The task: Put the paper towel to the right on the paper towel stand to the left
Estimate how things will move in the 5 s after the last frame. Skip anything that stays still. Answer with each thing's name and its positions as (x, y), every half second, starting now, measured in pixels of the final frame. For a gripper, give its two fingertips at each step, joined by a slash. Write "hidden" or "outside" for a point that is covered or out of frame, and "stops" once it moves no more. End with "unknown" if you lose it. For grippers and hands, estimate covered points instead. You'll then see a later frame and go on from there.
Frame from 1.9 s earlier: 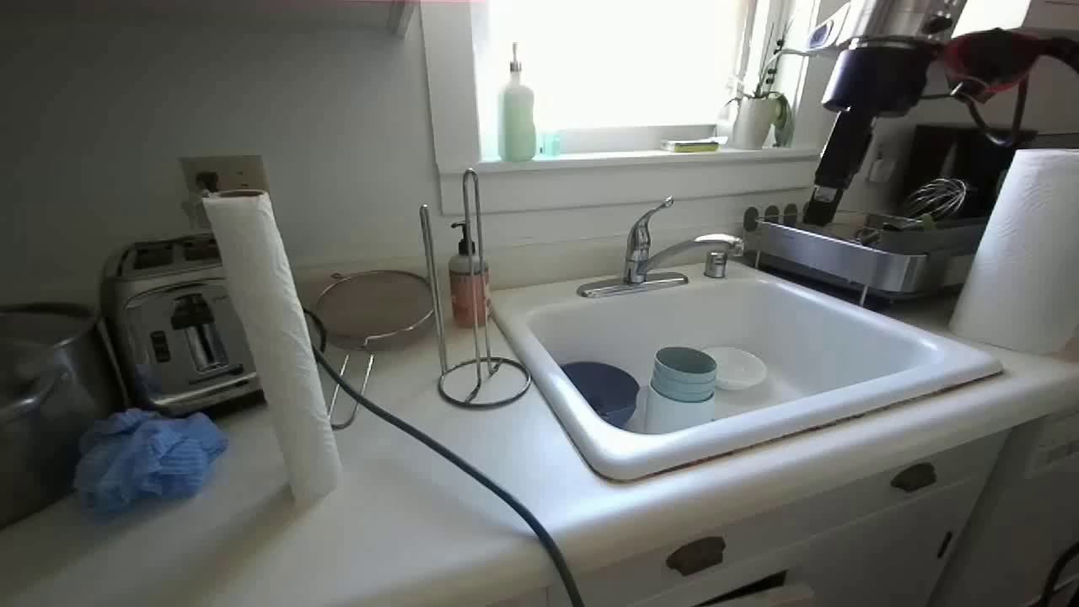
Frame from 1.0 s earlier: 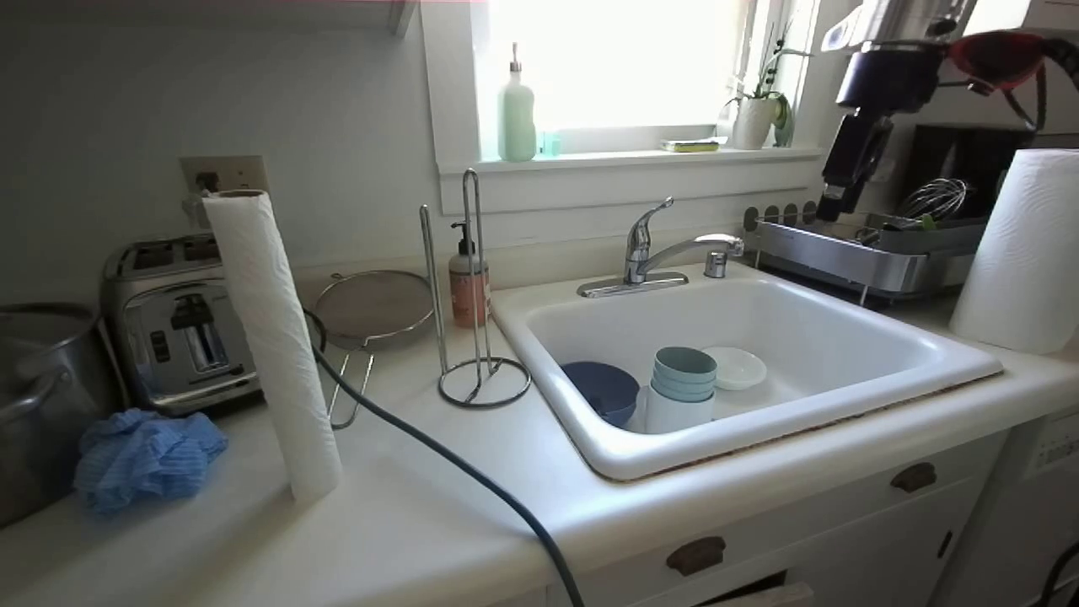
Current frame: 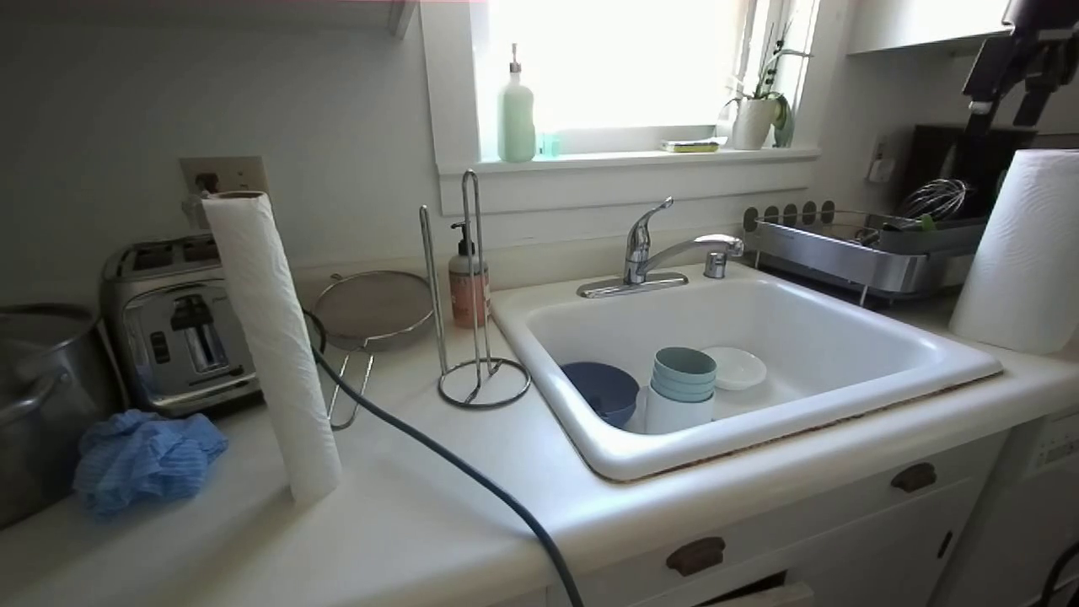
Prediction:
thick white paper towel roll: (1033, 250) (1033, 250) (1033, 250) (1033, 250) (1033, 250) (1033, 250) (1033, 249) (1027, 246) (1032, 199) (1002, 107) (922, 46)
gripper: (1024, 125)/(978, 134) (1057, 125)/(1005, 132) outside/(1036, 140) outside/(1049, 144) outside/(1044, 153) outside/(1042, 161) (1069, 159)/(1041, 163) (1057, 161)/(1046, 162) (1070, 111)/(1063, 112) outside outside

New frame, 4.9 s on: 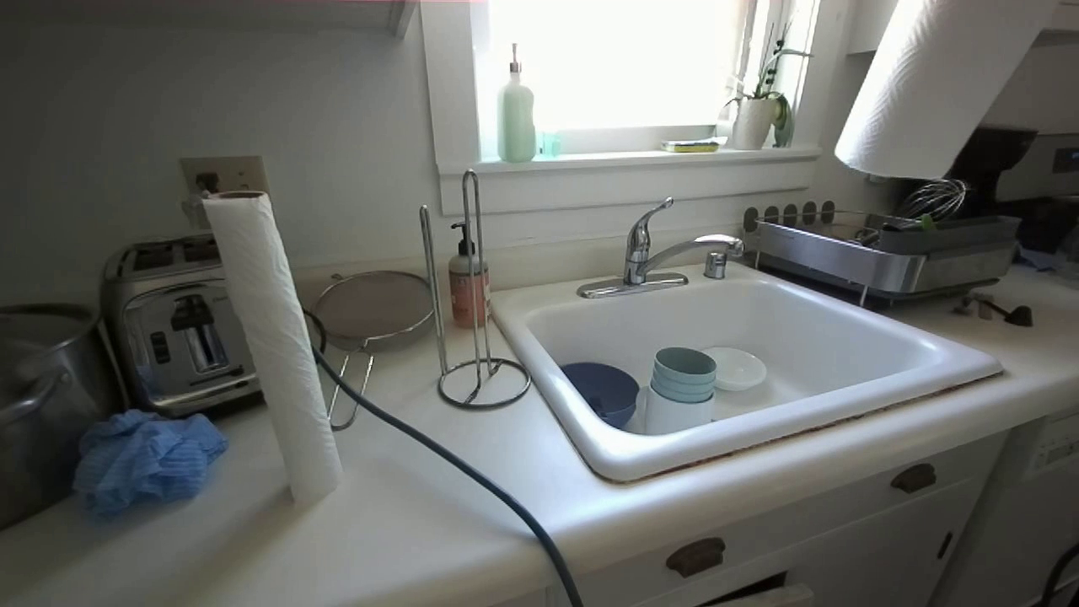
thick white paper towel roll: (947, 46) (852, 47) (780, 48) (717, 31) (567, 0) (493, 0) (508, 5) (502, 25) (496, 40) (483, 35) (488, 49)

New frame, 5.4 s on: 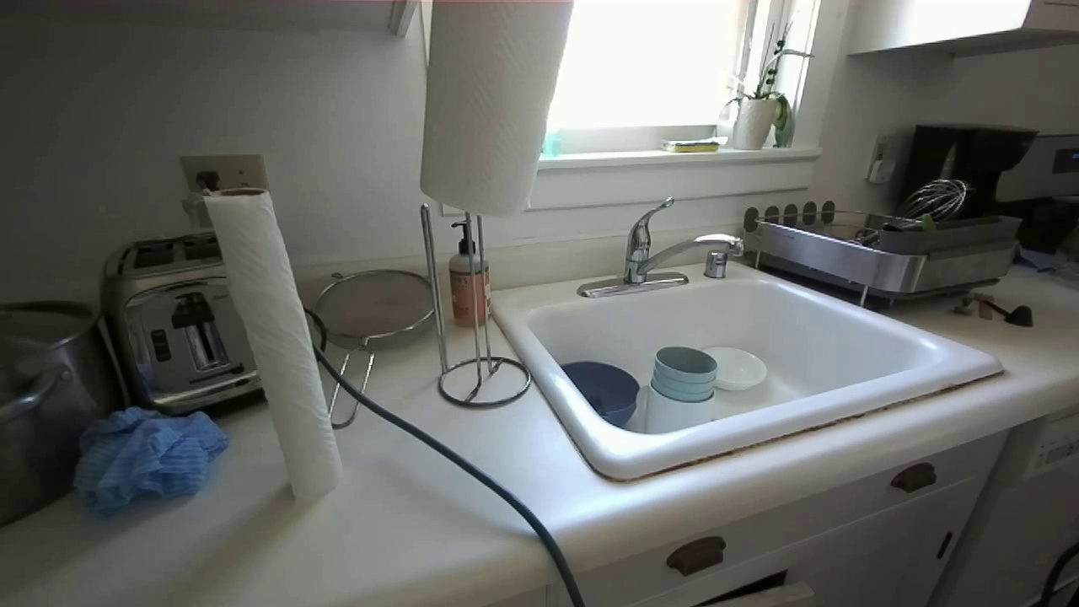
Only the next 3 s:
thick white paper towel roll: (496, 64) (491, 119) (482, 191) (467, 283) stops

